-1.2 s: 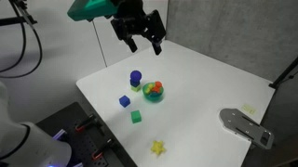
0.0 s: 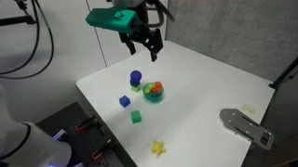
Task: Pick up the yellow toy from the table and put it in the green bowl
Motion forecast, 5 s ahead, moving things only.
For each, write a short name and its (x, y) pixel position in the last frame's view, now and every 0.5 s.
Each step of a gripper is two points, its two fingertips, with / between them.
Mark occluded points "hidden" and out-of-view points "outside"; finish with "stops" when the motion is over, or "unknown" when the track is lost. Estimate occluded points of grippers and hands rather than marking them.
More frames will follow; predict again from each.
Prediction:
yellow star toy: (158, 148) (158, 148) (158, 148) (158, 148) (158, 148) (158, 148) (158, 148) (158, 148) hidden (159, 132) (159, 119)
gripper: (153, 61)/(134, 55) (153, 83)/(135, 73) (157, 101)/(141, 90) (161, 115)/(146, 104) (160, 116)/(146, 105) (164, 128)/(151, 115) (163, 145)/(152, 130) (163, 149)/(153, 135) (162, 153)/(153, 139) (161, 145)/(156, 138) (164, 122)/(159, 116)

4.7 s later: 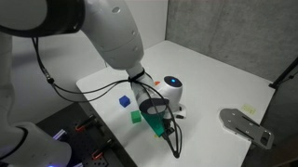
yellow star toy: (159, 132) (158, 108) (152, 95) (148, 87) (150, 88) (150, 89) stops
gripper: (163, 135)/(158, 129) (162, 110)/(157, 105) (153, 91)/(148, 87) (150, 85)/(146, 81) (155, 84)/(151, 81) (159, 86)/(150, 80) (162, 85)/(153, 78) (166, 93)/(155, 85) (160, 97)/(148, 89) (153, 79)/(140, 71) (143, 59)/(130, 51)

